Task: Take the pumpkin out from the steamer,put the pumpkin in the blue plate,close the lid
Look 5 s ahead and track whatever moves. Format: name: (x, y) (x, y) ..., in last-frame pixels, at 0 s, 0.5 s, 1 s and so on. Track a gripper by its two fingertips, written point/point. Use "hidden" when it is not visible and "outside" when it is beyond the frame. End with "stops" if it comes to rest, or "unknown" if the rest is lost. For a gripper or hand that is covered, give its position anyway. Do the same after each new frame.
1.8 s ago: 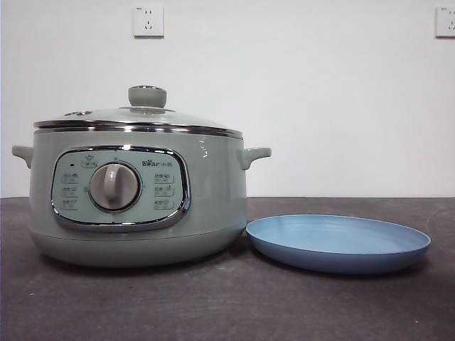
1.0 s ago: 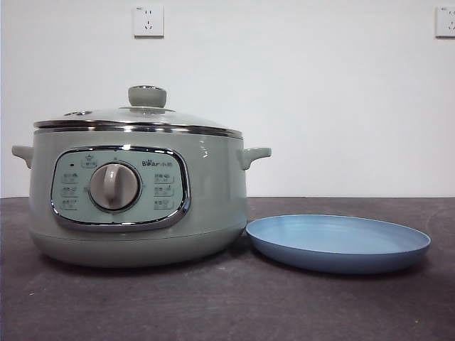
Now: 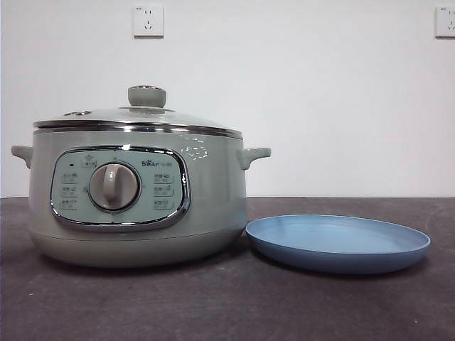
glass steamer lid: (139, 117) (139, 117) (139, 117) (139, 117) (139, 117) (139, 117) (139, 118) (128, 92) (107, 33) hidden hidden
left gripper: outside outside outside (77, 17)/(107, 0) (122, 82)/(165, 67) (132, 104)/(177, 91) (133, 106)/(166, 99) (122, 76)/(152, 71) outside outside outside
right gripper: outside outside outside outside outside outside outside outside (284, 0)/(318, 15) (213, 5)/(261, 41) (138, 83)/(196, 110)

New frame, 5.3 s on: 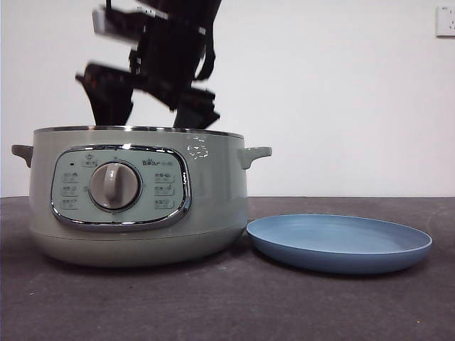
glass steamer lid: hidden hidden hidden hidden hidden hidden (108, 43) (136, 106) (141, 119) stops
orange pumpkin: hidden hidden (280, 67) (337, 139) (338, 208) (339, 224) (343, 224) stops
left gripper: outside outside outside outside outside outside (105, 18)/(136, 14) (131, 92)/(162, 88) (133, 100)/(168, 92) (128, 92)/(171, 77) outside
right gripper: (111, 158)/(168, 162) (125, 175)/(170, 176) (255, 55)/(309, 50) (309, 133)/(365, 124) (310, 202)/(362, 193) (311, 179)/(369, 175) (317, 111)/(385, 117) (340, 25)/(409, 42) (348, 14)/(418, 33) (365, 8)/(415, 22) (403, 15)/(425, 25)

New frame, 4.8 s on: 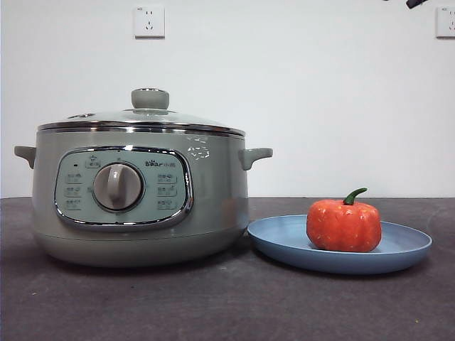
right gripper: (385, 0)/(409, 7) (426, 34)/(444, 48) (439, 47)/(454, 62) (439, 48)/(454, 63) (439, 48)/(454, 63) (439, 48)/(454, 63) (439, 48)/(454, 63) (441, 48)/(454, 63) outside outside outside

